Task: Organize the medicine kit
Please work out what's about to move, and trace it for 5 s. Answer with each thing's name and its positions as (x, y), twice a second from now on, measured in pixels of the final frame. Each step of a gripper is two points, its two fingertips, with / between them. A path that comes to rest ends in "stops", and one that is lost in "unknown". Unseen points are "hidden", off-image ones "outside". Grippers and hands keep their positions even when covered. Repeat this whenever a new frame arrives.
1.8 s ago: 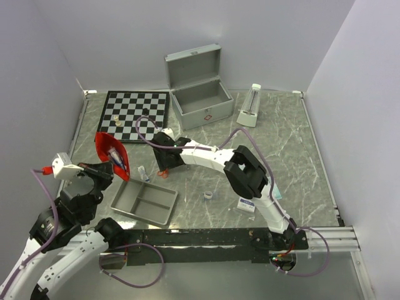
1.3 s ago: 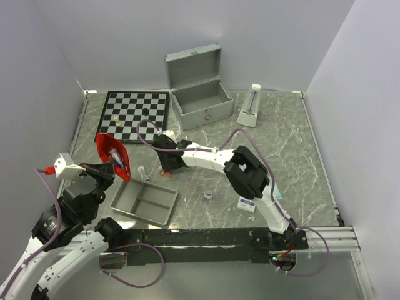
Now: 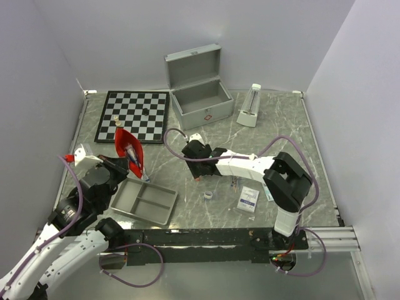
red first aid pouch: (129, 151) (132, 153) (135, 154) (138, 154) (150, 151) (162, 148) (170, 146) (169, 146) (167, 146) (135, 144) (103, 151)
small orange-handled scissors: (198, 177) hidden hidden hidden hidden hidden (182, 152) hidden hidden hidden hidden
robot's left gripper: (127, 157)/(127, 157) (129, 158)/(129, 158) (132, 159)/(132, 159) (133, 159)/(133, 159) (139, 157)/(139, 157) (159, 154)/(159, 154) (168, 150)/(168, 150) (169, 149)/(170, 149) (169, 149)/(169, 149) (133, 145)/(133, 145) (101, 158)/(101, 158)
robot's right gripper: (197, 172)/(209, 166) (193, 179)/(203, 173) (195, 177)/(199, 174) (196, 176)/(199, 174) (200, 171)/(203, 169) (197, 166)/(201, 164) (179, 158)/(182, 157) (175, 153)/(178, 153) (171, 153)/(181, 152) (183, 147)/(194, 145) (152, 159)/(163, 154)

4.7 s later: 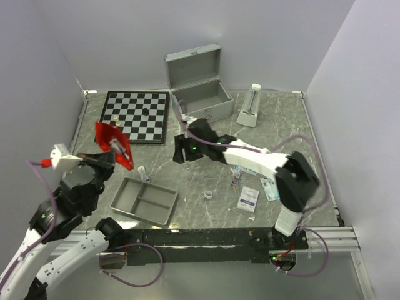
red first aid pouch: (114, 144) (97, 154) (93, 157) (93, 159) (102, 157) (133, 151) (168, 147) (177, 150) (174, 151) (171, 152) (168, 153)
small white and blue tube: (143, 174) (143, 174) (143, 174) (144, 174) (159, 173) (180, 165) (191, 156) (183, 156) (178, 156) (174, 156) (169, 156)
robot's left gripper: (113, 150)/(113, 150) (96, 161)/(96, 161) (92, 163)/(92, 163) (91, 164)/(91, 164) (94, 165)/(95, 165) (137, 155)/(137, 155) (167, 149)/(167, 149) (175, 153)/(175, 153) (177, 156)/(177, 156) (173, 156)/(173, 156) (162, 155)/(162, 155)
robot's right gripper: (173, 160)/(185, 156) (144, 159)/(155, 154) (140, 168)/(150, 163) (138, 175)/(146, 170) (147, 171)/(147, 171) (190, 152)/(190, 152) (191, 158)/(191, 158) (182, 154)/(182, 153) (179, 155)/(184, 153) (187, 154)/(202, 150) (213, 174)/(227, 171)

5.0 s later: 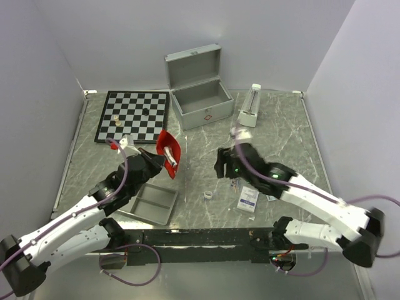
red first aid pouch: (169, 153) (161, 156) (160, 159) (163, 159) (175, 158) (188, 157) (191, 159) (191, 159) (192, 160) (193, 162) (196, 170)
small white and blue tube: (170, 156) (163, 160) (161, 163) (164, 162) (176, 161) (189, 161) (192, 162) (192, 162) (193, 163) (193, 166) (196, 174)
white tape roll: (208, 195) (208, 195) (208, 195) (208, 189) (205, 171) (194, 159) (190, 152) hidden (195, 156) hidden hidden
robot's left gripper: (164, 156)/(164, 156) (157, 161)/(157, 161) (155, 163)/(155, 163) (156, 163)/(156, 163) (170, 159)/(170, 159) (184, 159)/(184, 159) (187, 159)/(187, 159) stops
robot's right gripper: (215, 167)/(229, 164) (205, 192)/(218, 187) (207, 193)/(210, 192) (209, 187)/(209, 187) (207, 166)/(207, 166) (193, 155)/(193, 155) (193, 146)/(193, 146) (190, 146)/(199, 145) (197, 159)/(197, 159) (193, 159)/(195, 159) (204, 148)/(220, 143)

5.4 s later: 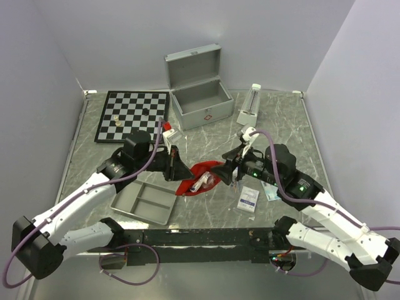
red first aid pouch: (200, 179) (201, 182) (204, 173) (205, 171) (207, 166) (207, 166) (207, 167) (207, 167) (207, 168) (204, 168) (197, 164)
small white and blue tube: (199, 182) (201, 185) (202, 176) (200, 174) (200, 168) (199, 169) (200, 169) (200, 169) (201, 169) (202, 169) hidden
white tape roll: (209, 180) (210, 182) (211, 173) (208, 170) (209, 165) (208, 166) (208, 166) (208, 166) (209, 167) (212, 168) hidden
robot's left gripper: (194, 176)/(194, 176) (195, 180)/(196, 181) (179, 155)/(185, 161) (168, 158)/(179, 166) (174, 160)/(181, 169) (184, 168)/(187, 174) (183, 167)/(187, 174) (183, 167)/(185, 170) (185, 169)/(185, 170) (189, 162)/(189, 162) (184, 155)/(184, 155)
robot's right gripper: (210, 168)/(221, 156) (211, 166)/(212, 165) (213, 158)/(213, 158) (215, 154)/(215, 154) (217, 148)/(217, 148) (217, 149)/(217, 149) (217, 149)/(217, 149) (217, 149)/(217, 149) (217, 150)/(217, 150) (215, 148)/(226, 147) (212, 151)/(221, 148)

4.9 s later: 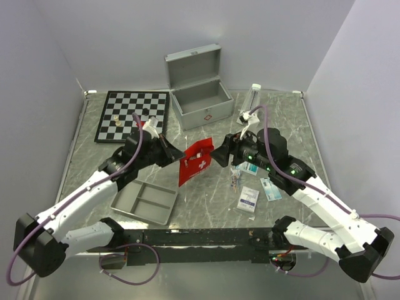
red first aid pouch: (196, 161) (202, 174) (199, 176) (196, 176) stops
robot's left gripper: (185, 155)/(185, 155) (188, 168)/(188, 168) (182, 172)/(182, 172) (178, 175)/(178, 175) (176, 176)/(176, 176) (175, 177)/(175, 177) (174, 180)/(174, 180) (172, 178)/(172, 178) (174, 173)/(174, 173) (177, 172)/(177, 172) (178, 172)/(178, 172)
robot's right gripper: (210, 152)/(222, 147) (216, 159)/(221, 157) (209, 173)/(210, 173) (202, 174)/(202, 174) (200, 159)/(200, 159) (200, 168)/(200, 168) (195, 164)/(195, 164) (195, 169)/(196, 169) (186, 174)/(192, 171) (182, 182)/(188, 178) (182, 182)/(186, 180)

